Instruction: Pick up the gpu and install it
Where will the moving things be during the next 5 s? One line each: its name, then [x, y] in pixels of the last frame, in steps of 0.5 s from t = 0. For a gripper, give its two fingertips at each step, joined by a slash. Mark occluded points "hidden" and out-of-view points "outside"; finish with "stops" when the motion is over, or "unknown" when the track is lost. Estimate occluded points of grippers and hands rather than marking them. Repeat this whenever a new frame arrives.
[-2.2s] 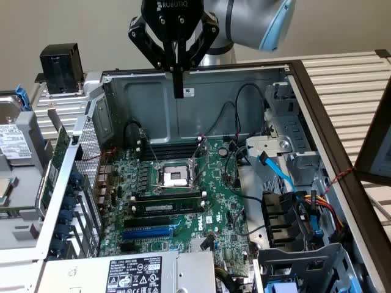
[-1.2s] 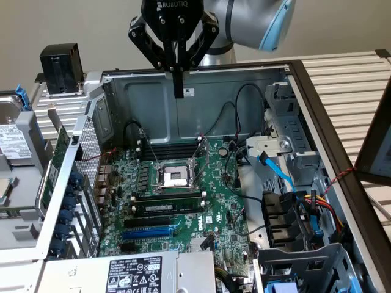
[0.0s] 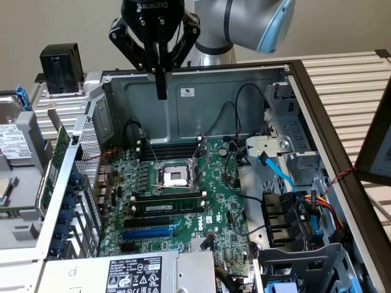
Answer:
gripper: [173, 106]/[172, 106] [155, 108]/[155, 108] [138, 109]/[137, 109] [125, 110]/[124, 110] [111, 112]/[111, 112] [95, 117]/[95, 117] [79, 121]/[78, 121] [63, 125]/[62, 125] [46, 128]/[46, 128] [30, 132]/[30, 132] [14, 135]/[14, 135]

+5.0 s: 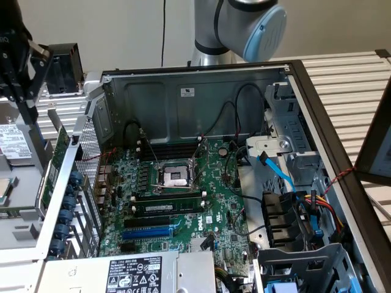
gripper: [14, 135]/[14, 135] outside outside outside stops

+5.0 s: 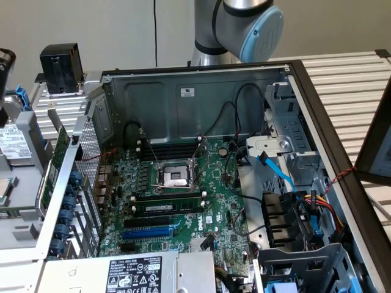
gripper: outside outside outside outside outside outside [4, 151]/outside [13, 154]/outside [17, 158]/outside [18, 162]/outside [20, 166]/outside

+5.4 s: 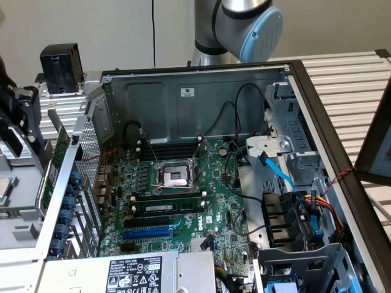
gripper: [23, 169]/[2, 171] [26, 173]/[5, 175] [30, 176]/[10, 178] [33, 179]/[13, 181] [37, 184]/[13, 186] [40, 186]/[15, 188] [41, 189]/[18, 190] [43, 189]/[19, 191] [44, 189]/[20, 192] [48, 190]/[24, 193] [49, 195]/[26, 198]

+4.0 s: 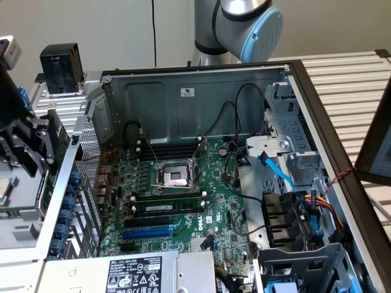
gripper: [44, 189]/[20, 192] [48, 190]/[24, 193] [49, 195]/[26, 198] [51, 196]/[28, 199] [52, 195]/[28, 198] [51, 197]/[27, 200] [51, 199]/[28, 202] [52, 200]/[29, 203] [52, 200]/[32, 203] [50, 201]/[36, 203] [51, 201]/[37, 203]

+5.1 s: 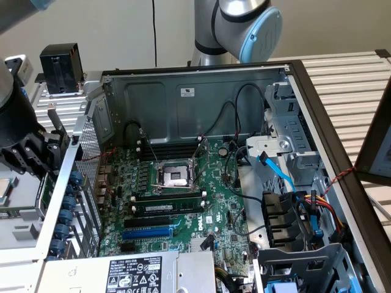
green graphics card: [53, 169] [53, 169] [53, 168] [50, 161] [46, 152] [42, 141] [37, 129] [31, 118] [26, 106] [23, 99] [20, 93]
gripper: [51, 201]/[37, 203] [50, 202]/[40, 203] [49, 200]/[39, 201] [46, 191]/[35, 192] [40, 180]/[30, 181] [35, 168]/[24, 169] [29, 156]/[18, 157] [23, 143]/[11, 145] [17, 132]/[5, 134] [14, 125]/[2, 127] [12, 120]/outside

